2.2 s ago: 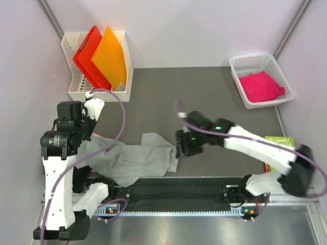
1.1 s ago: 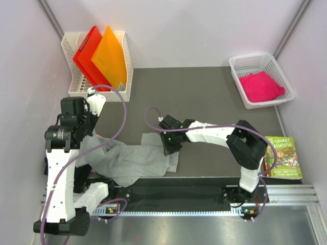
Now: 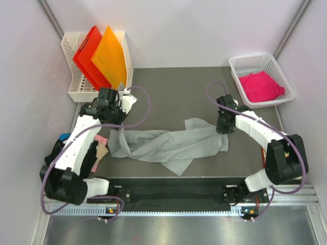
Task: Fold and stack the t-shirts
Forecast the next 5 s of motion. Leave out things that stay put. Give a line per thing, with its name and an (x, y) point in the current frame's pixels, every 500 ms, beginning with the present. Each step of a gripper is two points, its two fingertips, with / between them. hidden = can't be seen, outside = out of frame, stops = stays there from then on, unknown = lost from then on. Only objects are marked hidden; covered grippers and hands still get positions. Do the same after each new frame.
grey t-shirt: (171, 145) (171, 144) (171, 144) (171, 144) (171, 144) (169, 139) (169, 128) (166, 133) (138, 152) (137, 155) (136, 156)
robot's left gripper: (119, 125)/(119, 125) (104, 115)/(104, 115) (102, 117)/(102, 117) (102, 117)/(102, 117) (102, 117)/(102, 117) (100, 113)/(100, 113) (95, 102)/(95, 102) (76, 109)/(76, 109) (73, 123)/(73, 123) (82, 128)/(82, 128) (88, 136)/(88, 136)
robot's right gripper: (220, 132)/(223, 132) (198, 132)/(210, 131) (176, 169)/(183, 164) (175, 174)/(181, 171) (178, 174)/(179, 173) (191, 144)/(191, 144) (234, 106)/(235, 106) (312, 107)/(312, 107) (249, 125)/(249, 124) (200, 164)/(206, 160) (164, 150)/(172, 146)

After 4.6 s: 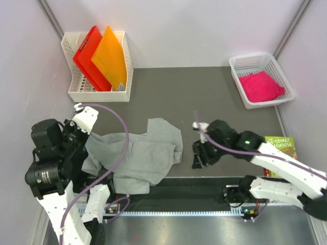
grey t-shirt: (136, 156) (136, 156) (136, 156) (137, 156) (143, 155) (153, 153) (160, 150) stops
robot's left gripper: (84, 129)/(84, 129) (88, 136)/(88, 136) (91, 139)/(91, 139) (102, 136)/(102, 136) (104, 128)/(104, 128) (105, 125)/(105, 125) (109, 120)/(109, 120) (112, 127)/(112, 127) stops
robot's right gripper: (193, 166)/(201, 162) (161, 147)/(168, 143) (161, 147)/(168, 145) (170, 142)/(176, 142) (177, 139)/(182, 139) (200, 129)/(204, 130) (223, 116)/(233, 117) (178, 149)/(188, 142) (165, 189)/(171, 178) (156, 195)/(160, 185) (158, 197)/(161, 190)

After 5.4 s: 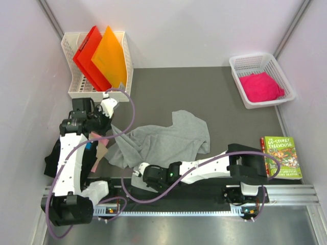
grey t-shirt: (160, 150) (162, 146) (166, 136) (168, 131) (167, 131) (166, 128) (165, 107) (182, 109) (174, 128) (179, 131) (184, 128)
robot's left gripper: (111, 127)/(111, 127) (109, 124)/(109, 124) (104, 123)/(104, 123) (82, 112)/(82, 112) (82, 125)/(82, 125) (90, 96)/(90, 96) (103, 63)/(103, 63) (73, 105)/(73, 105) (94, 87)/(94, 87) (111, 103)/(111, 103) (113, 99)/(113, 99)
robot's right gripper: (160, 190)/(160, 189) (170, 170)/(170, 170) (217, 106)/(217, 106) (262, 96)/(262, 96) (265, 102)/(265, 101) (244, 76)/(244, 76) (222, 55)/(223, 55) (264, 70)/(265, 70) (286, 50)/(287, 50) (263, 51)/(263, 51) (233, 76)/(234, 76)

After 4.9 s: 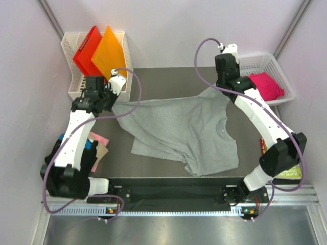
grey t-shirt: (185, 131) (182, 122) (182, 120) (183, 124) (178, 122) (177, 124) (177, 130) stops
robot's left gripper: (111, 102)/(111, 102) (115, 81)/(115, 81) (104, 104)/(104, 104) (112, 114)/(112, 114) (123, 86)/(123, 86) (123, 91)/(123, 91) (120, 105)/(120, 105) (120, 121)/(123, 124) (145, 98)/(153, 107) (161, 98)/(165, 103) (153, 102)/(156, 105)
robot's right gripper: (235, 75)/(235, 75) (236, 73)/(236, 73) (263, 83)/(263, 83) (274, 69)/(274, 69) (238, 83)/(238, 83) (241, 84)/(241, 84) (239, 103)/(239, 103) (230, 120)/(239, 120) (227, 101)/(232, 101) (222, 108)/(225, 108) (222, 114)/(224, 114)

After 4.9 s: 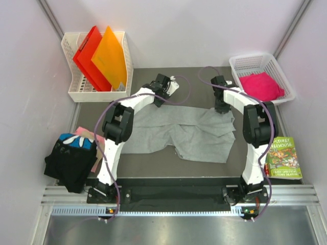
robot's left gripper: (156, 101)/(158, 105) (146, 102)/(149, 104) (160, 95)/(164, 99) (195, 122)/(197, 126) (204, 126)/(206, 130) (206, 128)/(209, 132) (208, 128)/(209, 130) (209, 128)/(209, 128) (202, 126)/(202, 126) (198, 112)/(206, 126) (127, 116)/(140, 124)
robot's right gripper: (222, 112)/(225, 113) (225, 115)/(227, 115) (227, 114)/(229, 115) (227, 114)/(228, 114) (227, 114)/(228, 115) (227, 115)/(228, 115) (227, 115)/(228, 115) (227, 115)/(227, 115) (227, 115)/(228, 115) (227, 115)/(228, 115) (225, 113)/(236, 113)

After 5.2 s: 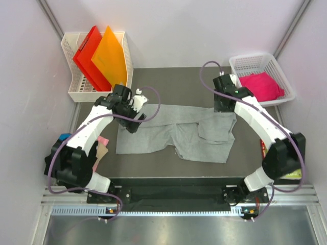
grey t-shirt: (177, 131) (177, 131) (177, 131) (177, 131) (177, 131) (177, 131) (178, 131) (178, 132) (178, 135) (178, 138) (178, 133)
robot's left gripper: (124, 120)/(136, 131) (119, 140)/(128, 150) (116, 142)/(125, 152) (116, 144)/(126, 153) (119, 148)/(124, 154) (119, 149)/(124, 154) (120, 153)/(120, 153) (119, 152)/(119, 152) (115, 151)/(115, 151) (113, 147)/(113, 147) (121, 123)/(121, 123)
robot's right gripper: (221, 110)/(233, 110) (208, 161)/(221, 159) (214, 161)/(226, 163) (213, 160)/(221, 161) (214, 160)/(215, 160) (219, 157)/(219, 157) (220, 157)/(221, 157) (224, 157)/(225, 157) (226, 159)/(226, 159) (227, 166)/(228, 166) (229, 141)/(230, 141)

